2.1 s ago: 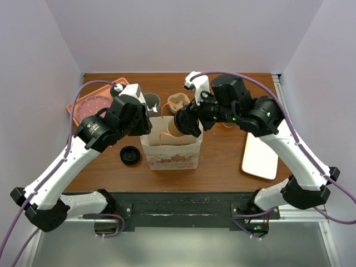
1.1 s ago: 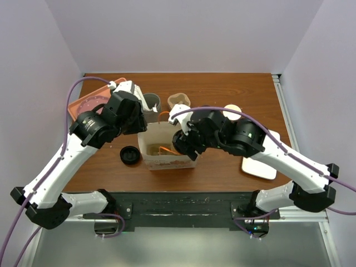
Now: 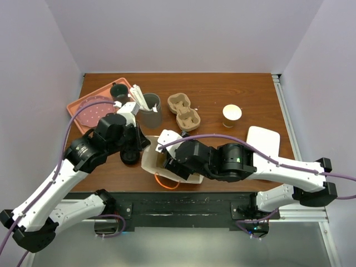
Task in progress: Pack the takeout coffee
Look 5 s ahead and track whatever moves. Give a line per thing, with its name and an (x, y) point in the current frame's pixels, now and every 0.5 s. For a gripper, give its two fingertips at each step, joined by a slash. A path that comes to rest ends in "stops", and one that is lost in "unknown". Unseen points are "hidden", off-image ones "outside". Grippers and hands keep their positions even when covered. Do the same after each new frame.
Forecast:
paper bag with orange handles: (171, 160) (168, 155) (168, 155) (167, 156) (170, 157) (172, 159) (174, 158) (175, 158) (174, 156) (176, 156) (178, 156)
brown pulp cup carrier: (170, 160) hidden hidden hidden hidden (173, 154) (174, 153) (174, 153) (175, 151) (176, 150) (179, 151)
robot's left gripper: (150, 142)/(150, 142) (148, 137)/(148, 137) (148, 133)/(148, 133) (148, 137)/(148, 137) (146, 139)/(146, 139) (148, 143)/(148, 143) (148, 141)/(148, 141) (149, 140)/(149, 140) (150, 140)/(150, 140) stops
robot's right gripper: (175, 165)/(184, 148) (175, 163)/(182, 146) (175, 166)/(181, 148) (173, 166)/(178, 149) (175, 166)/(179, 150) (184, 165)/(188, 150) (185, 159)/(190, 144) (186, 163)/(189, 147) (184, 160)/(186, 145) (188, 162)/(189, 146) (191, 162)/(194, 146)

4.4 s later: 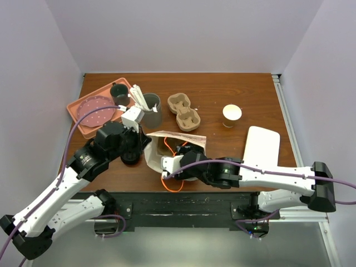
paper bag with orange handles: (175, 156) (177, 156) (180, 156) (180, 156) (180, 156) (179, 159) (178, 162) (178, 164) (179, 164) (181, 163) (183, 162)
robot's left gripper: (151, 139)/(151, 139) (152, 139)/(152, 139) (151, 141)/(151, 141) (151, 138)/(151, 138) (152, 139)/(152, 139) (154, 146)/(154, 146) (152, 147)/(152, 147) (153, 149)/(153, 149) (156, 151)/(156, 151) (158, 150)/(158, 150) (160, 149)/(160, 149)
robot's right gripper: (186, 162)/(188, 146) (191, 162)/(193, 146) (188, 157)/(194, 141) (188, 157)/(196, 142) (189, 159)/(196, 143) (190, 160)/(193, 144) (190, 164)/(192, 149) (191, 166)/(193, 151) (191, 166)/(193, 151) (191, 164)/(194, 149) (194, 163)/(197, 148)

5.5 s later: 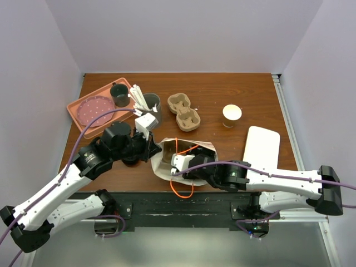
paper bag with orange handles: (184, 162) (186, 161) (186, 160) (187, 160) (189, 158) (190, 158) (191, 158) (192, 158) (191, 158) (191, 156) (189, 154)
robot's left gripper: (161, 149)/(161, 149) (163, 148)/(163, 148) (164, 148)/(164, 148) (164, 147)/(164, 147) (165, 148)/(165, 148) (166, 148)/(166, 148) (167, 148)/(167, 148) (168, 147)/(168, 147) (167, 146)/(167, 146) (168, 146)/(168, 146) (165, 142)/(170, 146)
robot's right gripper: (196, 163)/(200, 148) (199, 164)/(203, 149) (200, 163)/(204, 148) (198, 161)/(203, 146) (201, 159)/(205, 145) (202, 160)/(206, 145) (204, 159)/(209, 144) (206, 160)/(211, 146) (206, 160)/(211, 146) (203, 159)/(208, 145) (201, 156)/(206, 143)

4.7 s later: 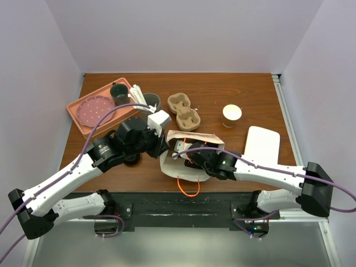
paper bag with orange handles: (191, 155) (188, 152) (184, 145) (183, 141) (186, 143) (190, 145) stops
brown coffee cup with black lid: hidden hidden hidden hidden hidden (195, 132) (204, 125) (215, 110) (221, 103) (230, 103) (242, 104)
brown pulp cup carrier: (189, 150) (186, 148) (182, 146) (178, 147) (181, 150) hidden hidden (190, 155) stops
robot's left gripper: (168, 145)/(169, 147) (158, 138)/(166, 143) (150, 138)/(159, 142) (142, 132)/(152, 134) (143, 128)/(153, 129) (150, 129)/(160, 130) (159, 117)/(169, 119) (168, 121)/(168, 121) (159, 114)/(161, 114) (189, 93)/(193, 107) (196, 101)/(195, 116)
robot's right gripper: (201, 157)/(206, 143) (200, 156)/(206, 142) (194, 152)/(201, 138) (189, 154)/(197, 142) (191, 154)/(199, 141) (192, 144)/(203, 130) (207, 131)/(221, 118) (216, 121)/(233, 111) (221, 106)/(241, 101) (234, 109)/(254, 105) (249, 112)/(270, 109)

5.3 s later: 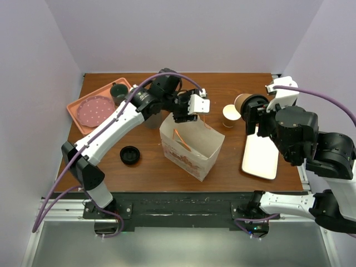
paper bag with orange handles: (191, 145) (183, 148) (176, 152) (169, 154) (165, 154) (165, 154) (163, 155) (166, 154) (178, 156) (184, 158) (179, 154)
brown coffee cup with black lid: (250, 105) (243, 105) (237, 105) (235, 105) (239, 106) (245, 106) (245, 107) (243, 106) (241, 105) (235, 105) (225, 106)
brown pulp cup carrier: (190, 154) (183, 156) (176, 159) (171, 160) (169, 161) (169, 161) (168, 161) (170, 160) (180, 162) (185, 164) (180, 159)
robot's left gripper: (196, 106)/(195, 119) (186, 111)/(186, 111) (162, 130)/(162, 130) (153, 135)/(165, 136) (160, 93)/(173, 105) (183, 102)/(187, 120) (182, 112)/(183, 126) (180, 124)/(180, 125) (176, 116)/(176, 116) (163, 136)/(163, 136) (153, 134)/(165, 130)
robot's right gripper: (245, 113)/(266, 108) (240, 116)/(261, 111) (235, 113)/(255, 108) (230, 112)/(250, 107) (233, 112)/(254, 107) (243, 114)/(264, 109) (241, 115)/(261, 110) (238, 114)/(258, 109) (236, 113)/(256, 108) (231, 113)/(250, 108) (223, 112)/(242, 106)

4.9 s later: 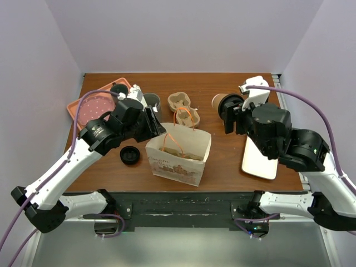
paper bag with orange handles: (179, 154) (179, 154) (176, 156) (175, 157) (175, 156) (175, 156) (175, 155) (175, 155) (176, 148) (182, 144) (187, 149)
brown coffee cup with black lid: (227, 105) (210, 111) (180, 133) (185, 132) (192, 131) (196, 131) (198, 134) (195, 142) (195, 135) (191, 135) (188, 138)
brown pulp cup carrier: (180, 159) (180, 159) (178, 158) (177, 159) (178, 159) (178, 158) (178, 158) (178, 158) hidden (180, 148) (186, 153)
robot's left gripper: (155, 134)/(165, 130) (146, 120)/(159, 121) (151, 133)/(161, 133) (152, 139)/(162, 139) (151, 125)/(163, 126) (146, 124)/(159, 126) (146, 121)/(159, 122) (145, 122)/(158, 124) (161, 121)/(161, 121) (164, 139)/(164, 139) (162, 136)/(162, 136)
robot's right gripper: (224, 113)/(243, 106) (213, 120)/(229, 108) (185, 139)/(195, 124) (190, 131)/(202, 117) (196, 141)/(207, 127) (199, 137)/(211, 123) (206, 138)/(218, 124) (196, 146)/(208, 133) (195, 137)/(206, 122) (196, 147)/(203, 130) (193, 146)/(200, 128)

